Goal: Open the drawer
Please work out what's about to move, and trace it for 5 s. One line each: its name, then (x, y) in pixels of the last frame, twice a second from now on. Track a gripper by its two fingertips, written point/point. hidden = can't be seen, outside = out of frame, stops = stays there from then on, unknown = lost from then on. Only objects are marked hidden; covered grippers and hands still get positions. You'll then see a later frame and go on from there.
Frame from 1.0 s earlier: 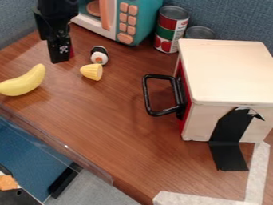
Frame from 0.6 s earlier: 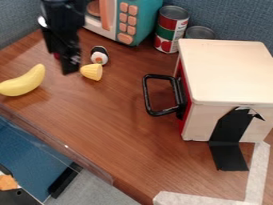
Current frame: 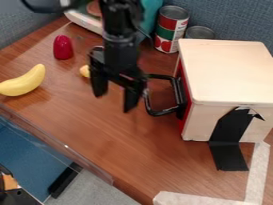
wooden drawer with red front: (212, 95) (212, 95) (212, 95) (212, 95) (212, 95) (208, 95) (189, 94) (177, 94) (167, 94) (159, 94) (155, 93)
black robot gripper: (98, 96)/(127, 112) (115, 100)/(148, 107) (118, 96)/(151, 98) (123, 99)/(156, 100) (130, 105)/(155, 106) (136, 108)/(146, 109) (116, 107)/(126, 108) (103, 107)/(114, 107) (94, 106)/(105, 106) (85, 105)/(97, 105) (82, 104)/(93, 105)

